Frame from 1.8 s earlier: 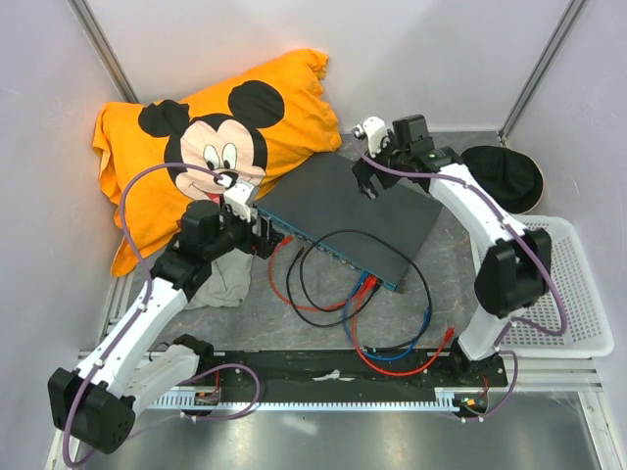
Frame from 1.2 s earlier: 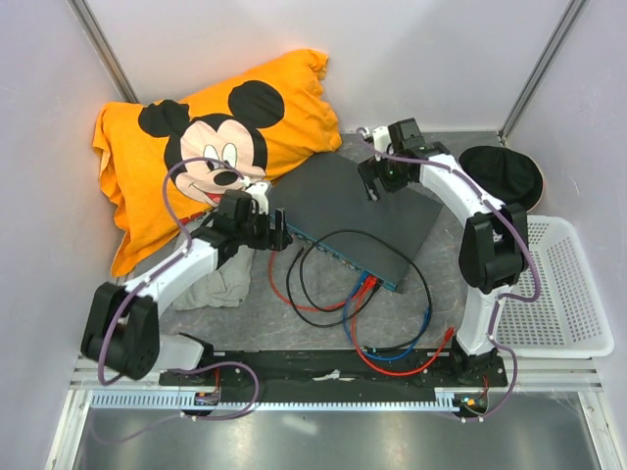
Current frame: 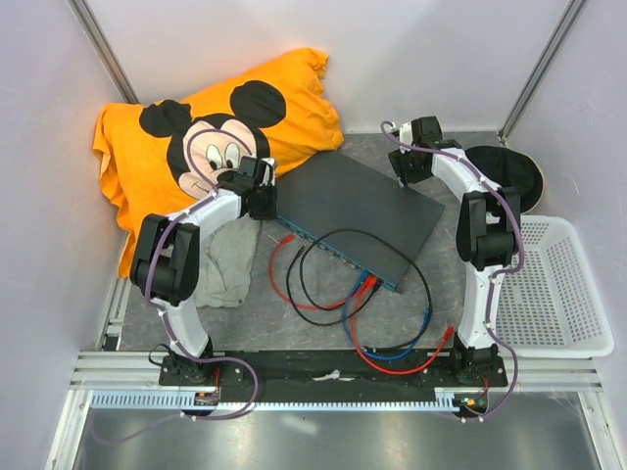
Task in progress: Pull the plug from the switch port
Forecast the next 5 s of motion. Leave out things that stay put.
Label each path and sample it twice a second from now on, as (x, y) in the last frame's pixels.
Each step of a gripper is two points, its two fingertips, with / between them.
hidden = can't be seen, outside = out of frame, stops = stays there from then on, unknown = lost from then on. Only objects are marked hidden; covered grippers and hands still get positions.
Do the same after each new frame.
small silver plug: (295, 235) (295, 235) (308, 219) hidden hidden hidden hidden hidden hidden hidden hidden
dark grey network switch: (353, 213) (353, 213) (366, 205) stops
robot's left gripper: (277, 218)/(277, 218) (282, 227)/(282, 227) (296, 208)/(296, 208) (286, 205)/(296, 206) (317, 222)/(324, 230) (339, 245)/(348, 254) (334, 198)/(343, 208) (310, 257)/(319, 267) (326, 268)/(334, 277) (282, 169)/(293, 173) (279, 215)/(289, 210)
robot's right gripper: (400, 185)/(417, 178) (403, 189)/(421, 182) (407, 197)/(425, 190) (408, 179)/(430, 171) (399, 221)/(420, 216) (397, 226)/(414, 222) (393, 231)/(408, 224) (389, 251)/(396, 243) (390, 258)/(398, 250) (374, 236)/(382, 229) (373, 224)/(382, 218)

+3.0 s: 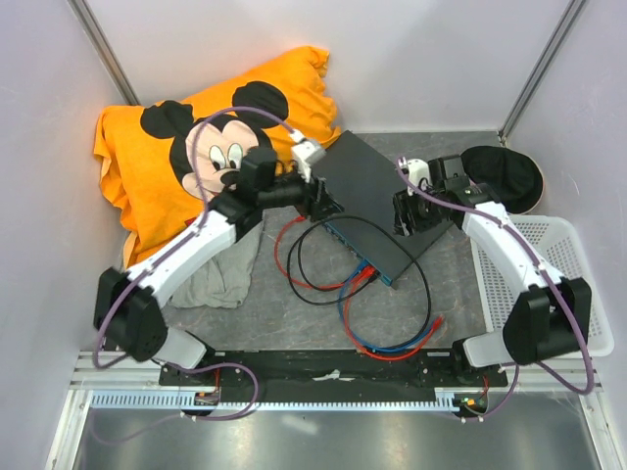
robot's left gripper: (334, 197)/(343, 208) (310, 257)/(319, 267) (326, 268)/(334, 277) (282, 169)/(293, 173) (279, 215)/(289, 210) (292, 215)/(297, 208) (307, 216)/(311, 209) (306, 220)/(310, 215) (310, 220)/(313, 215) (309, 222)/(312, 216) (305, 225)/(308, 218)
robot's right gripper: (393, 231)/(408, 224) (390, 251)/(396, 243) (390, 258)/(398, 250) (374, 235)/(382, 229) (373, 224)/(382, 218) (382, 222)/(394, 215) (391, 227)/(400, 222) stops

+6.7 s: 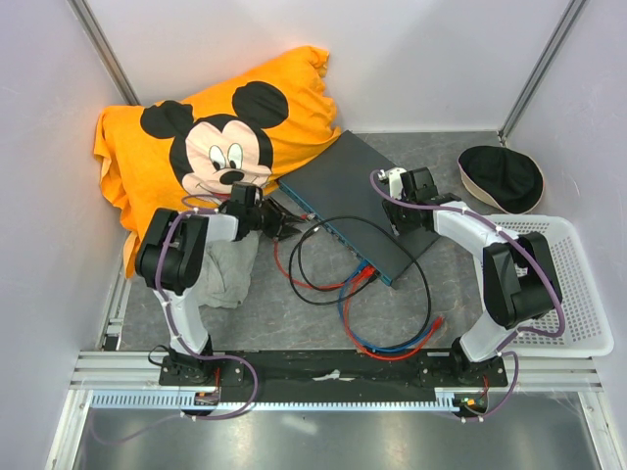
small silver plug: (311, 216) (311, 216) (311, 216) hidden hidden hidden hidden (303, 224) (286, 215) hidden hidden
robot's left gripper: (300, 229)/(303, 221) (301, 194)/(312, 192) (295, 212)/(303, 220) (309, 216)/(315, 225) (307, 212)/(313, 219) (311, 216)/(313, 218) (311, 218)/(311, 218) (293, 235)/(293, 235) (277, 224)/(277, 224) (171, 253)/(171, 253) (164, 286)/(164, 286)

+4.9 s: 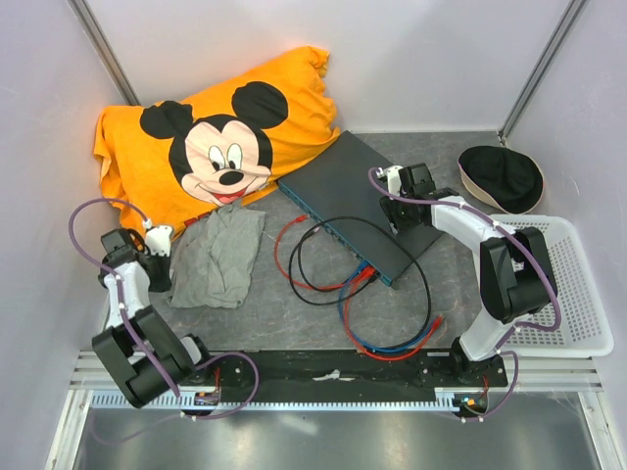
robot's left gripper: (167, 285)/(167, 285) (151, 292)/(156, 292) (140, 241)/(168, 243) (255, 205)/(270, 207) (295, 212)/(306, 205) (308, 225)/(314, 220) (317, 223)/(323, 217) (316, 226)/(322, 221) stops
robot's right gripper: (391, 229)/(402, 223) (391, 229)/(403, 223) (391, 229)/(403, 222) (397, 240)/(411, 232) (400, 233)/(414, 226) (399, 235)/(413, 229) stops

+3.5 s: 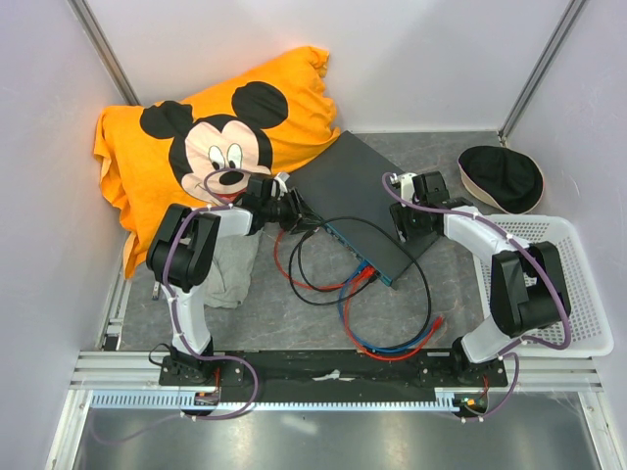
robot's left gripper: (317, 226)/(322, 221) (316, 226)/(320, 221) (316, 225)/(319, 222) (316, 224)/(318, 222) (306, 233)/(306, 233) (305, 230)/(310, 224) (315, 227)/(319, 222) (318, 227)/(321, 221) (324, 220)/(325, 219) (325, 219)/(325, 219) (320, 236)/(321, 233)

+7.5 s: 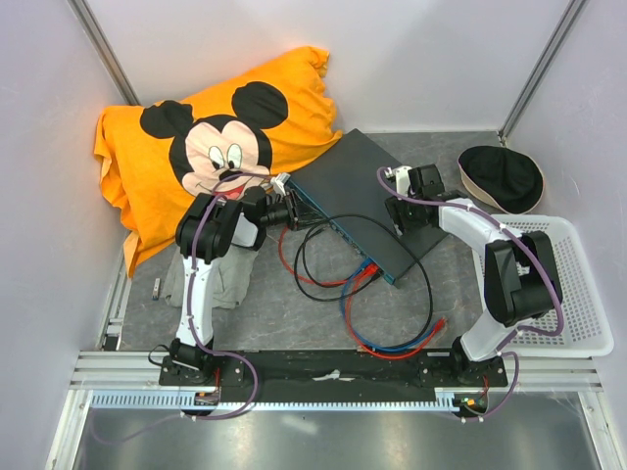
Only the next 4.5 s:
robot's left gripper: (325, 220)/(326, 217) (326, 219)/(326, 219) (313, 237)/(313, 237) (324, 232)/(326, 228) (332, 233)/(335, 228) (336, 232)/(339, 228) (339, 235)/(341, 232) (338, 237)/(341, 234) (337, 236)/(339, 234) (325, 237)/(326, 236)

